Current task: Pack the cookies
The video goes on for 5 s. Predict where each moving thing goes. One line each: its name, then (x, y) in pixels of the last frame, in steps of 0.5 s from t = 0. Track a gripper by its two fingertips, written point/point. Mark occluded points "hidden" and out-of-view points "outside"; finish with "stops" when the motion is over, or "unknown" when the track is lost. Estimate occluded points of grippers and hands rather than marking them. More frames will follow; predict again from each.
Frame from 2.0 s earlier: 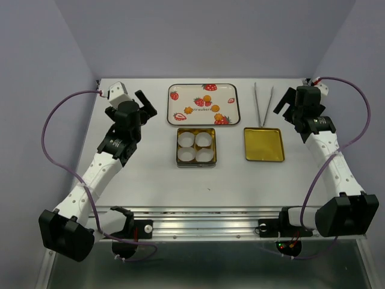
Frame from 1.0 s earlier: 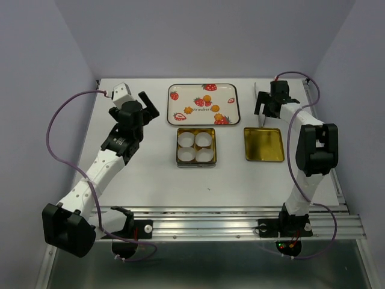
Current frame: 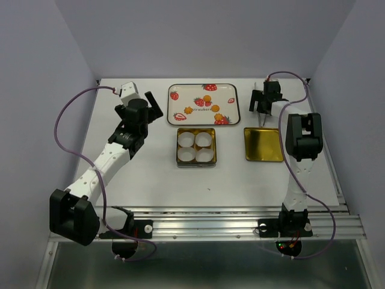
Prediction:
metal tongs: (263, 105) (263, 105) (266, 96) (260, 97) (236, 109) (230, 110) (228, 112) (226, 114) (226, 115) (226, 116) (226, 112)
robot's right gripper: (255, 109)/(272, 111) (261, 109)/(268, 110) (263, 103)/(269, 104) (260, 95)/(266, 96) (232, 112)/(239, 111) (227, 113)/(237, 112) (226, 115)/(236, 113) (224, 118)/(234, 115) (224, 119)/(232, 116) (226, 119)/(232, 117) (227, 113)/(233, 111)

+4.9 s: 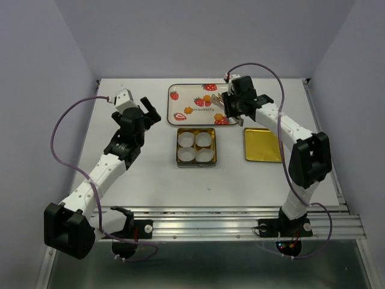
metal tongs: (227, 110) (215, 131) (217, 140) (218, 144) (218, 146) (218, 147) (218, 147) (218, 147) (219, 146) (216, 136) (203, 116)
round orange cookie: (217, 99) (200, 119) (203, 129) (204, 136) (204, 139) (204, 140) stops
robot's left gripper: (135, 117)/(154, 108) (138, 119)/(157, 111) (143, 120)/(161, 112) (144, 120)/(162, 113) (145, 121)/(163, 113) (145, 121)/(163, 113) (145, 121)/(163, 113) (146, 120)/(164, 113) (146, 120)/(164, 113) (146, 120)/(164, 113) (144, 122)/(162, 114)
robot's right gripper: (227, 113)/(233, 111) (215, 134)/(221, 131) (216, 143)/(221, 140) (218, 147)/(223, 144) (217, 148)/(222, 145) (217, 151)/(223, 147) (216, 151)/(224, 147) (216, 151)/(224, 147) (216, 150)/(224, 145) (216, 143)/(224, 139) (201, 116)/(210, 112)

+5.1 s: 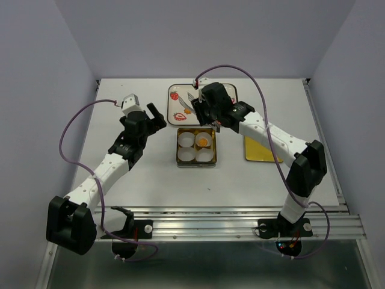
metal tongs: (201, 112) (200, 112) (199, 116) (199, 116) (198, 118) (198, 117) (199, 116) (200, 109) (216, 120) (224, 142) (223, 155)
flower-shaped orange cookie: (188, 110) (188, 110) (188, 110) (188, 110) (188, 110) (188, 110) (188, 108) (190, 99) (203, 108) (210, 128) (206, 145)
robot's left gripper: (144, 123)/(162, 115) (145, 125)/(163, 117) (147, 124)/(165, 117) (147, 124)/(165, 116) (147, 124)/(165, 117) (148, 123)/(166, 116) (149, 122)/(166, 115) (149, 122)/(167, 115) (151, 119)/(168, 112) (154, 123)/(172, 116) (156, 122)/(173, 116)
robot's right gripper: (199, 116)/(208, 112) (200, 116)/(208, 112) (198, 120)/(206, 116) (197, 119)/(206, 115) (198, 122)/(206, 117) (199, 120)/(205, 117) (198, 118)/(204, 115) (201, 112)/(207, 109) (216, 122)/(222, 120) (224, 149)/(230, 145) (221, 157)/(227, 154)

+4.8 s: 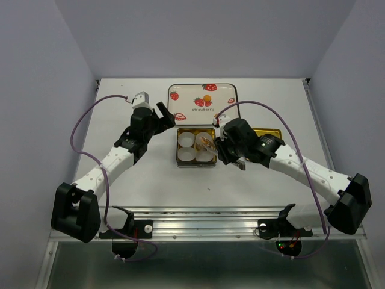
metal tongs: (223, 154) (223, 157) (223, 160) (223, 160) (222, 160) (222, 160) (222, 160) (223, 154) (223, 149) (231, 124) (229, 114)
flower-shaped orange cookie: (206, 143) (205, 147) (205, 151) (206, 152) (205, 152) (205, 153) stops
robot's left gripper: (156, 122)/(173, 116) (156, 123)/(173, 116) (156, 123)/(173, 116) (156, 123)/(173, 116) (156, 123)/(172, 116) (155, 123)/(172, 116) (155, 123)/(172, 116) (155, 123)/(172, 116) (154, 122)/(172, 116) (153, 121)/(171, 115) (147, 119)/(165, 112)
robot's right gripper: (220, 156)/(226, 152) (222, 160)/(228, 156) (223, 162)/(228, 158) (222, 163)/(228, 158) (222, 164)/(228, 159) (221, 164)/(228, 158) (221, 163)/(229, 158) (221, 158)/(228, 153) (220, 152)/(228, 147) (228, 127)/(237, 125) (224, 115)/(233, 113)

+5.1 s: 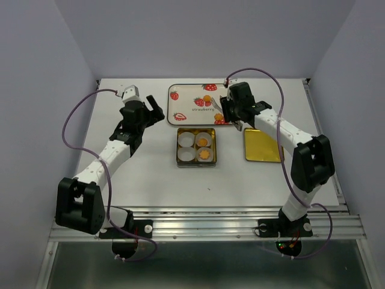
metal tongs: (228, 113) (220, 111) (215, 107) (215, 108) (216, 107) (222, 110) (202, 138) (202, 143) (203, 144) (203, 145) (204, 148)
round orange cookie: (207, 98) (207, 98) (207, 98) (206, 98) (207, 98) (210, 99) (186, 130) (186, 134) (187, 135) (187, 137) (188, 139)
robot's left gripper: (143, 116)/(161, 109) (135, 102)/(153, 98) (136, 96)/(155, 94) (137, 95)/(155, 92) (139, 95)/(157, 92) (149, 99)/(167, 96) (151, 108)/(169, 104) (149, 117)/(167, 112) stops
robot's right gripper: (225, 116)/(233, 114) (218, 116)/(226, 112) (215, 110)/(225, 106) (215, 111)/(222, 108) (216, 109)/(222, 107) (220, 112)/(226, 110) (202, 141)/(207, 137) (201, 146)/(206, 141) (203, 146)/(208, 142) (204, 147)/(209, 143) (204, 149)/(209, 145)

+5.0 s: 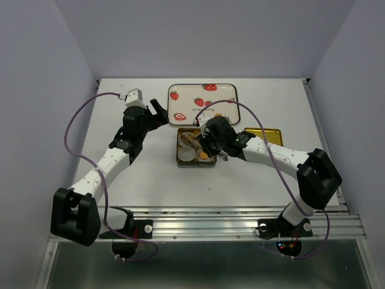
metal tongs: (204, 148) (203, 148) (207, 142) (217, 128) (231, 124) (228, 128) (228, 127) (229, 126) (226, 128) (207, 157) (208, 161)
flower-shaped orange cookie: (218, 117) (218, 117) (218, 117) hidden (218, 117) (218, 117) (219, 116) (220, 114) (214, 114) (187, 148) (187, 154)
robot's right gripper: (204, 149)/(209, 145) (203, 151)/(209, 145) (203, 149)/(210, 144) (214, 130)/(222, 126) (230, 127)/(240, 125) (227, 131)/(237, 128) (228, 130)/(235, 128) (228, 127)/(235, 125) (220, 131)/(226, 128) (207, 160)/(212, 155) (208, 165)/(212, 159)

